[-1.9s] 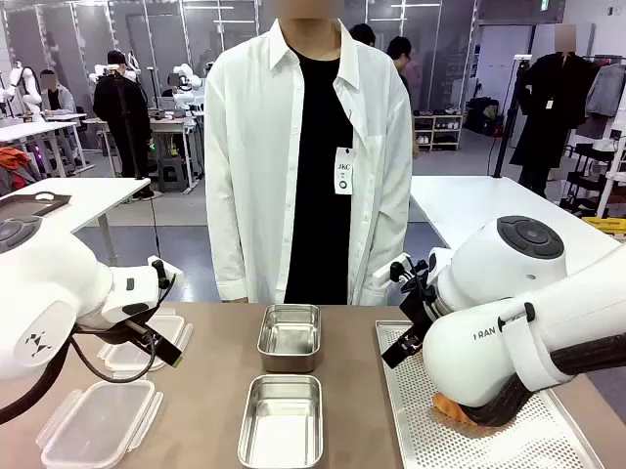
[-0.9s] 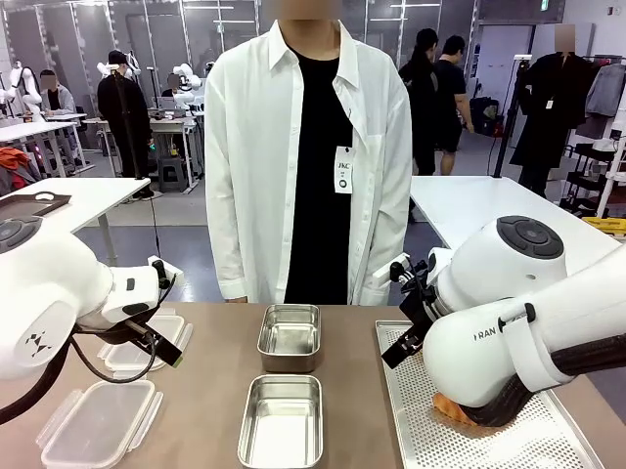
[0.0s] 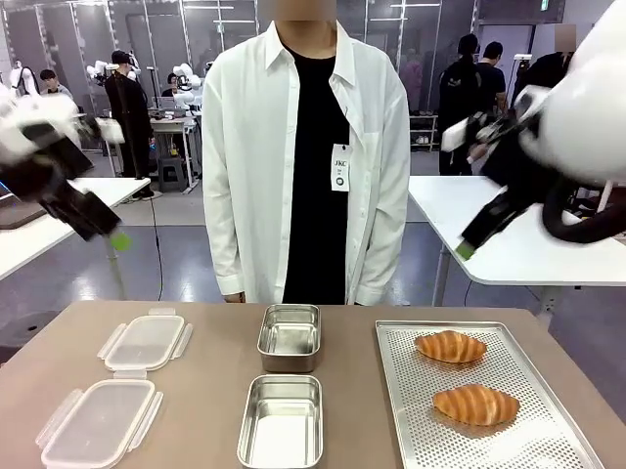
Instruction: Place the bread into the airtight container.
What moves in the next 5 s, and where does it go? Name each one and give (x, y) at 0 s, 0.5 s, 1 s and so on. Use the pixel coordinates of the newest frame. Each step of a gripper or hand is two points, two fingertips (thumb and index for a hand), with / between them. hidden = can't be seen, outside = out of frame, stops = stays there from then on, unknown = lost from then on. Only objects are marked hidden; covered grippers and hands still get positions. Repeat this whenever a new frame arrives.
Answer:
robot's left gripper: (136, 257)/(107, 245) (21, 154)/outside outside outside stops
robot's right gripper: (489, 235)/(456, 258) (612, 180)/(595, 210) outside outside (589, 222)/outside (518, 278)/(554, 325) (489, 317)/(510, 362) (490, 347)/(506, 389) (490, 367)/(504, 408) (480, 380)/(491, 420) (474, 394)/(481, 429)

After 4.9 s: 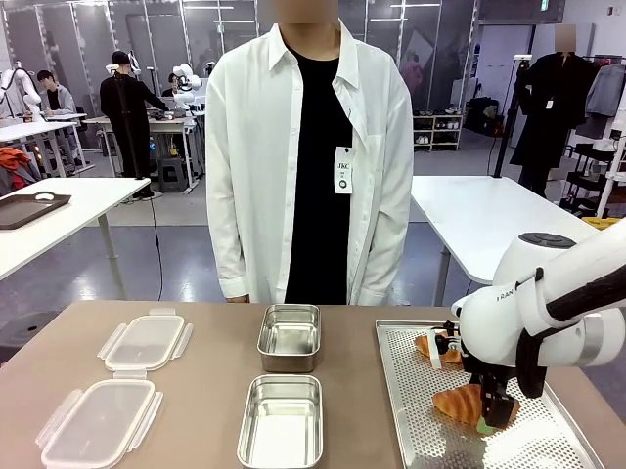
large croissant: (475, 405) (475, 405) (472, 383) (440, 327) (358, 345) (292, 360) (293, 360) (292, 362) (287, 385) (282, 410) (283, 420)
robot's right gripper: (475, 390)/(483, 429) (474, 401)/(477, 421) (471, 387)/(473, 401) (443, 331)/(443, 345) (338, 353)/(334, 368) (297, 359)/(291, 374) (297, 360)/(291, 375) (294, 359)/(282, 370) (285, 380)/(266, 381) (287, 408)/(269, 407) (298, 419)/(266, 417)

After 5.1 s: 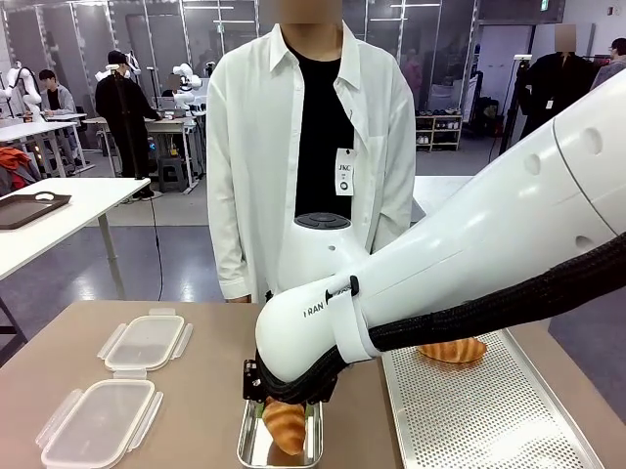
large croissant: (284, 422) (279, 435) stops
clear plastic lid: (100, 423) (100, 423) (100, 423) (100, 423) (100, 423) (100, 423) (100, 423) (100, 423) (148, 416) (208, 407) (268, 398)
hand on the left: (249, 320)/(243, 334) (251, 320)/(245, 334) (255, 318)/(248, 332) (263, 316)/(256, 331) (270, 314)/(263, 329) (265, 311)/(257, 325) (219, 296)/(210, 304) (159, 360)/(136, 374) (170, 381)/(148, 397) (199, 385)/(183, 402) (228, 389)/(217, 406)
hand on the right: outside outside outside outside outside outside (327, 279)/(325, 293) (336, 285)/(329, 298) (333, 312)/(331, 328) (327, 344)/(333, 365) (320, 376)/(334, 401)
robot's right gripper: (301, 417)/(263, 415) (309, 412)/(257, 409) (309, 412)/(257, 409) (309, 412)/(257, 409) (309, 412)/(257, 409) (309, 412)/(257, 409) (336, 373)/(279, 371) (499, 299)/(447, 301) (520, 295)/(488, 304) (472, 337)/(447, 343) (509, 315)/(485, 311)

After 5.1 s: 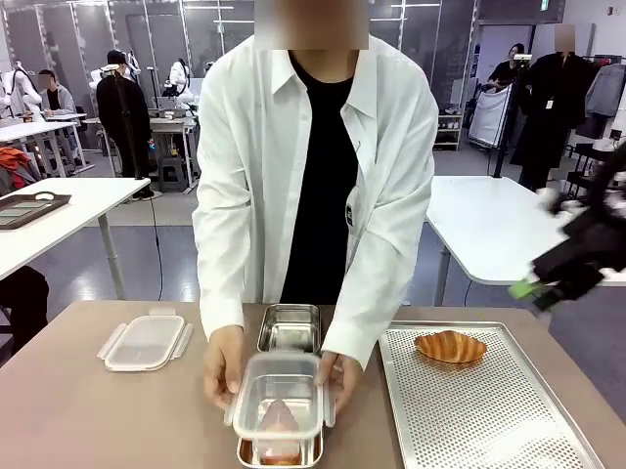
clear plastic lid: (280, 397) (280, 408) (281, 417) stops
hand on the left: (234, 390)/(224, 407) (241, 402)/(232, 415) (245, 404)/(235, 413) (231, 365)/(221, 374) (217, 326)/(208, 335) (209, 294)/(201, 303) (225, 290)/(221, 300) (243, 292)/(240, 301) (249, 297)/(245, 307) (253, 302)/(247, 314) (249, 309)/(242, 323)
hand on the right: (319, 382)/(335, 408) (319, 395)/(330, 418) (325, 396)/(332, 416) (356, 348)/(362, 367) (386, 299)/(392, 317) (411, 261)/(416, 278) outside (350, 318)/(355, 331) outside outside outside
robot's right gripper: (527, 310)/(505, 300) outside outside outside outside outside outside outside (539, 323)/(517, 335) (501, 333)/(479, 354) (498, 330)/(476, 351)

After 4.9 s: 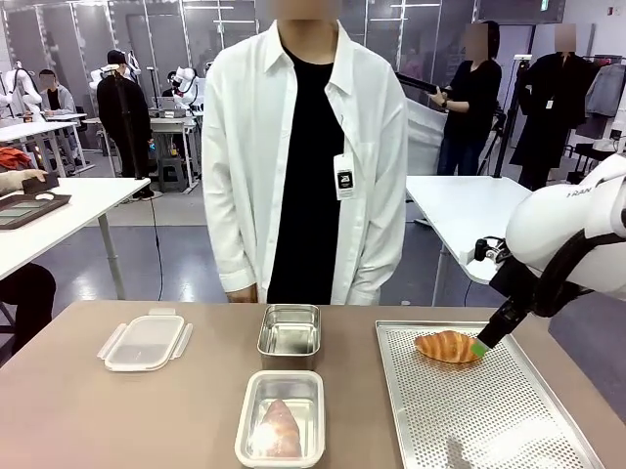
croissant: (451, 347) (451, 347) (451, 347) (451, 347) (451, 347) (451, 347) (451, 347) (451, 345) (438, 332) (382, 318) (327, 303)
hand on the left: (255, 307)/(248, 320) (222, 319)/(215, 333) (220, 321)/(214, 335) (234, 323)/(227, 336) (242, 323)/(235, 336) (233, 320)/(226, 333) (217, 320)/(210, 334) (204, 320)/(198, 334) (209, 317)/(202, 331) (213, 317)/(206, 331) (216, 317)/(209, 330)
robot's right gripper: (498, 330)/(476, 351) (499, 330)/(477, 352) (470, 304)/(457, 330) (455, 310)/(450, 337) (458, 321)/(462, 347) (454, 330)/(457, 356) (453, 335)/(456, 358) (454, 347)/(456, 357) (452, 332)/(454, 343) (432, 297)/(434, 308) (340, 301)/(339, 313)

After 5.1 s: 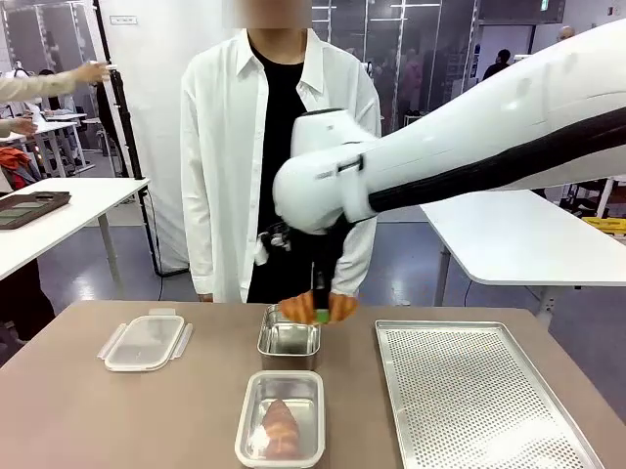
croissant: (318, 307) (289, 310) (286, 311) (292, 313) (292, 317) (292, 322) (292, 328) (293, 336) stops
robot's right gripper: (324, 307)/(323, 320) (295, 310)/(293, 322) (293, 310)/(291, 322) (299, 313)/(292, 324) (295, 315)/(277, 319) (293, 318)/(274, 318) (308, 328)/(279, 330) (310, 323)/(273, 325) stops

